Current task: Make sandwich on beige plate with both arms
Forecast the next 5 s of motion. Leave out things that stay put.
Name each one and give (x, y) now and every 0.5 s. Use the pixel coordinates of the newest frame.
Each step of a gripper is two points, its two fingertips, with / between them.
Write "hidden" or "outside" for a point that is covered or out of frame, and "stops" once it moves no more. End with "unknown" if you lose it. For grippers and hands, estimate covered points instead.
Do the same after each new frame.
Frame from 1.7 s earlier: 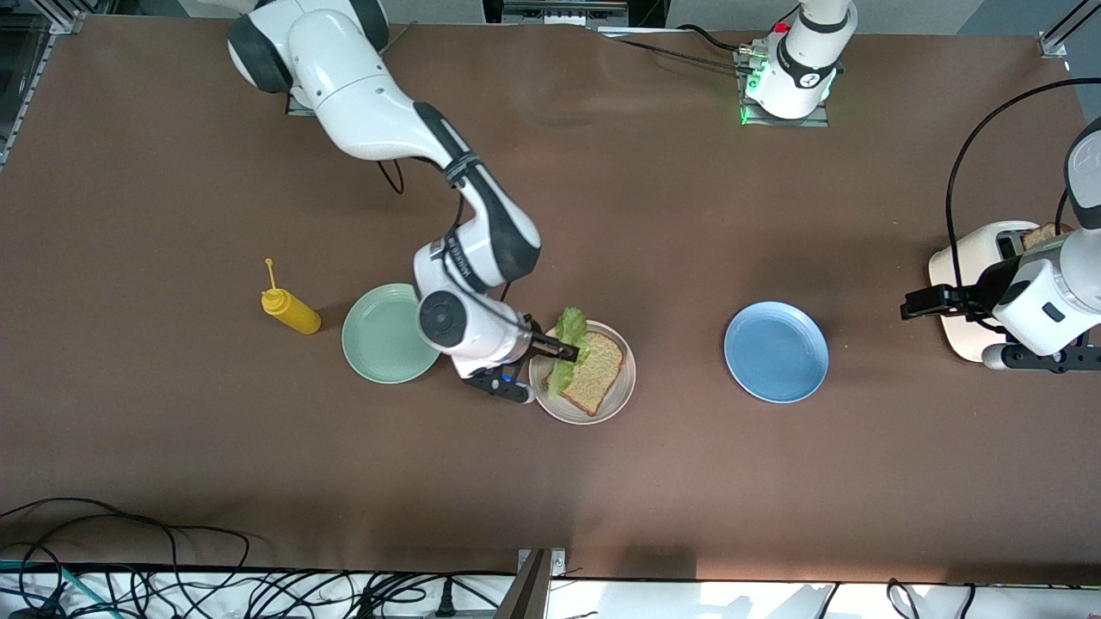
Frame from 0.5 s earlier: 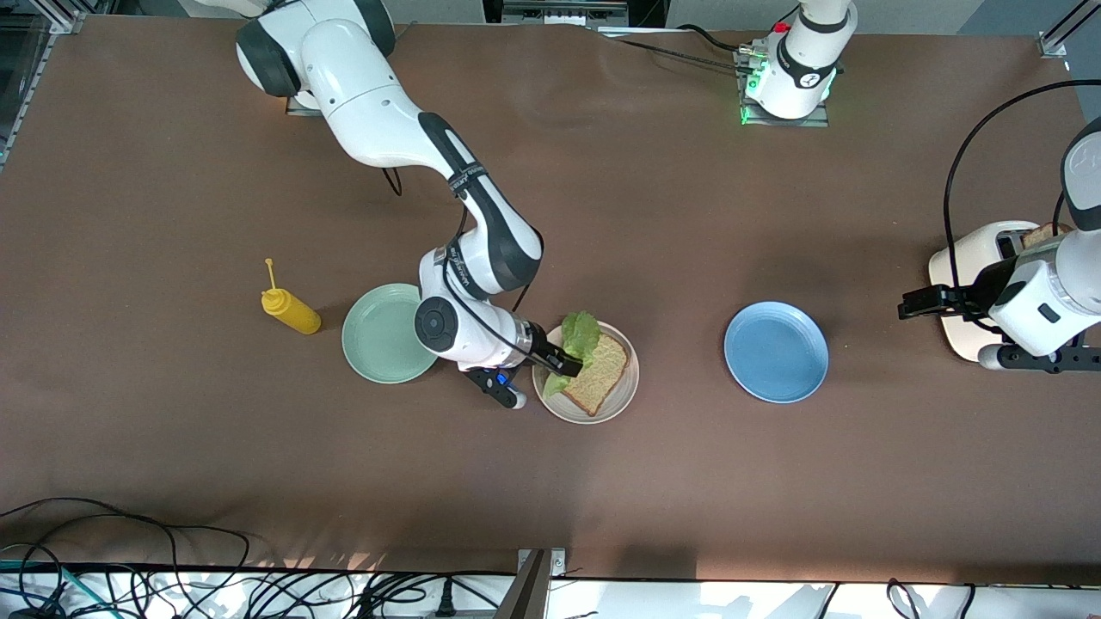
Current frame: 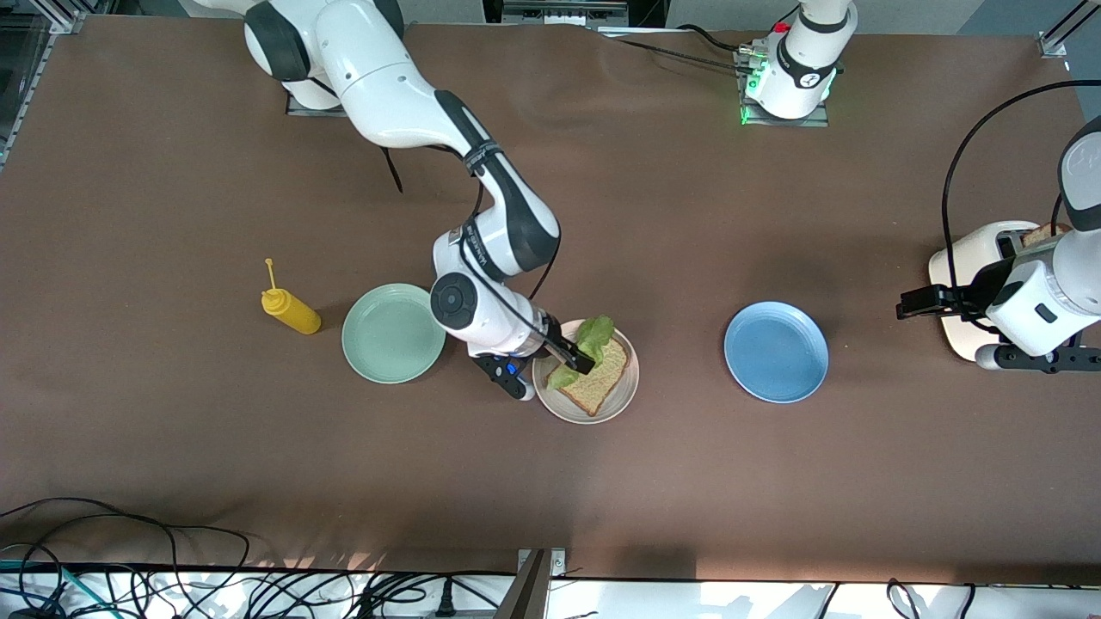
green lettuce leaf: (583, 351) (599, 360) (607, 365) stops
robot's left gripper: (900, 312)/(959, 314) (900, 312)/(959, 314) (900, 312)/(959, 314) (922, 314)/(981, 314) (997, 307)/(1058, 305) (1055, 294)/outside (1092, 276)/outside (1085, 276)/outside (1063, 275)/outside (1052, 264)/(1099, 261) (1047, 253)/(1093, 250)
robot's right gripper: (554, 336)/(588, 363) (563, 338)/(595, 367) (513, 360)/(550, 381) (417, 346)/(463, 347) (328, 299)/(374, 278) (238, 285)/(271, 243) (210, 290)/(224, 239) (236, 303)/(234, 253) (268, 319)/(264, 275) (292, 329)/(290, 285) (304, 326)/(302, 296)

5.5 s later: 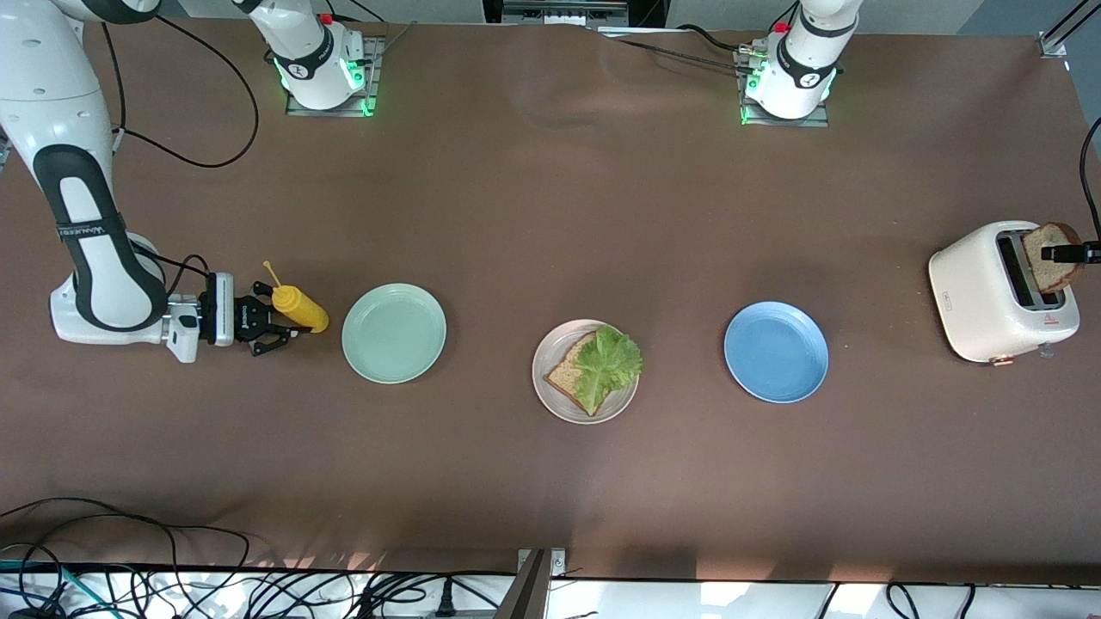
yellow mustard bottle: (299, 308) (319, 309) (362, 306) (433, 304) (465, 315) (480, 324) (494, 330) (500, 333) (518, 329) (509, 333) (472, 331)
bread slice: (1053, 256) (1052, 256) (1051, 256) (1053, 258) (1062, 263) (1065, 269) (1051, 283) (1024, 299) (940, 308) (876, 316) (808, 342)
robot's left gripper: (1045, 253)/(1082, 251) (1051, 253)/(1069, 251) (1056, 253)/(1062, 253) (1057, 254)/(1063, 254) (1082, 257)/(1087, 258) (1091, 264)/(1097, 265) (1085, 269)/(1090, 270) (1049, 281)/(1054, 281) (958, 292)/(962, 291) (897, 297)/(901, 296) (837, 315)/(841, 313)
robot's right gripper: (308, 328)/(308, 311) (295, 331)/(296, 315) (340, 316)/(344, 301) (393, 312)/(398, 298) (424, 318)/(430, 304) (452, 327)/(457, 315) (451, 337)/(456, 326) (467, 335)/(471, 324) (483, 334)/(487, 324) (482, 336)/(487, 326) (447, 334)/(455, 322)

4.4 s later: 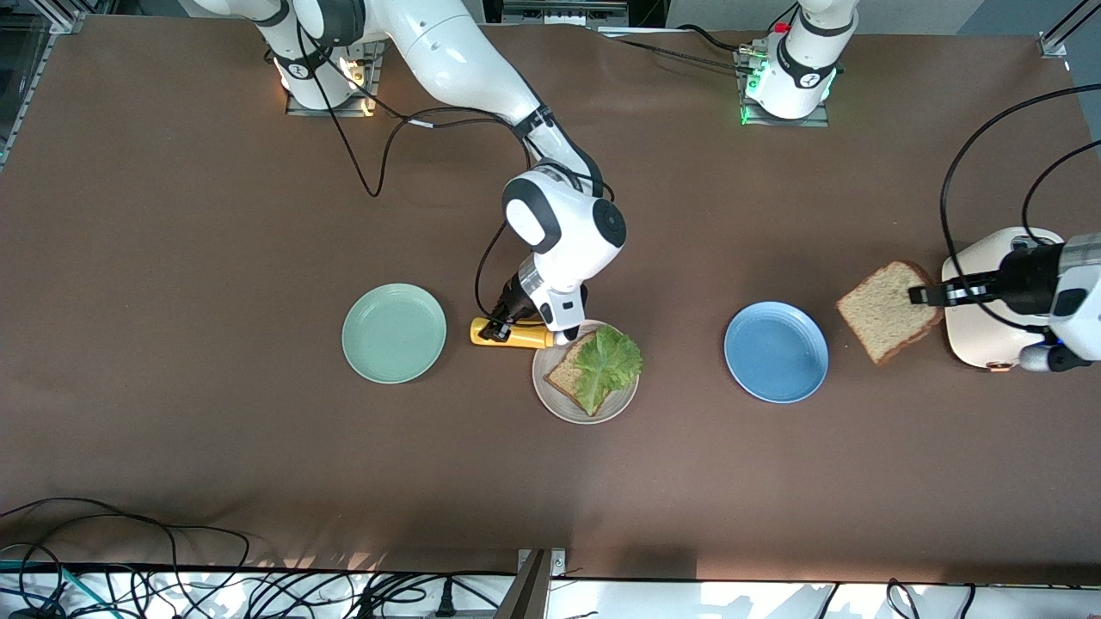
yellow mustard bottle: (516, 334) (479, 332) (420, 324) (317, 308) (278, 309) (295, 316) (311, 323) stops
bread slice: (889, 311) (821, 337) (743, 367) (648, 400) (599, 404) (585, 396) (573, 388) (575, 386) stops
robot's left gripper: (910, 294)/(914, 294) (849, 310)/(854, 308) (754, 351)/(758, 348) (654, 387)/(657, 384) (591, 386)/(594, 384) (579, 378)/(582, 376) (576, 375)/(579, 372) (581, 369)/(584, 367) (588, 364)/(591, 362) (594, 359)/(597, 357) (594, 366)/(614, 350)
robot's right gripper: (481, 337)/(485, 326) (457, 337)/(465, 325) (377, 325)/(383, 311) (294, 318)/(294, 302) (281, 325)/(278, 311) (312, 327)/(309, 314) (318, 338)/(316, 326) (300, 358)/(291, 317) (232, 368)/(227, 320) (182, 338)/(201, 286) (163, 272)/(210, 235)

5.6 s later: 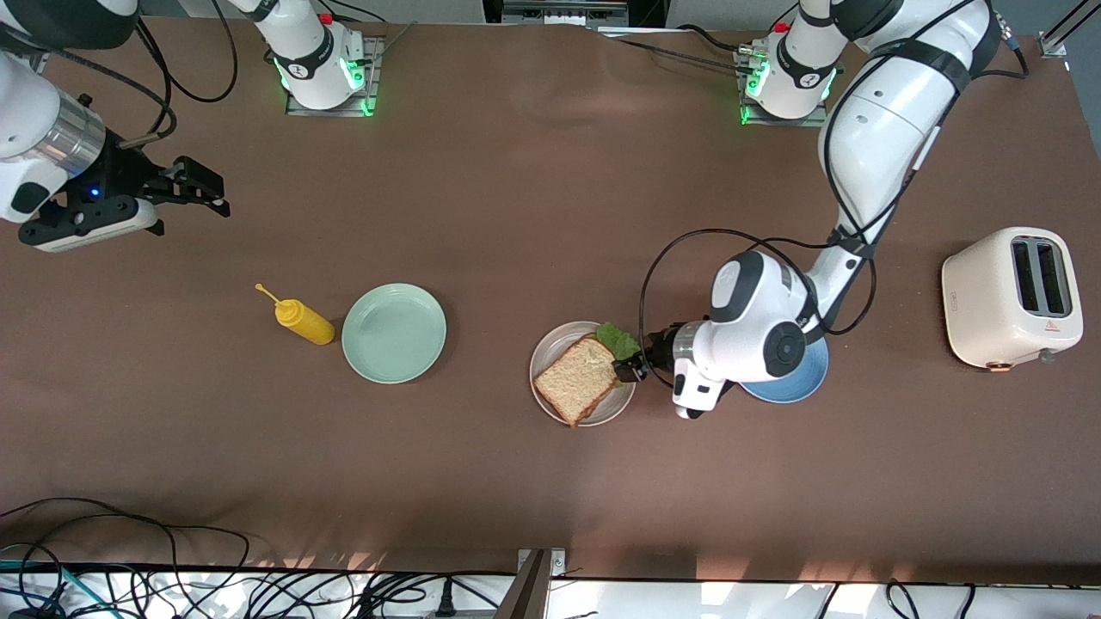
robot's left gripper: (613, 364)/(647, 339) (657, 350)/(696, 327) (743, 323)/(790, 302) (838, 313)/(894, 299) (905, 306)/(972, 300) (918, 306)/(986, 300) (935, 307)/(1002, 299) (927, 308)/(989, 298) (939, 298)/(1003, 289) stops
robot's right gripper: (163, 229)/(223, 213) (146, 220)/(210, 205) (141, 221)/(207, 207) (141, 225)/(207, 211) (129, 223)/(195, 211) (94, 219)/(162, 209) stops

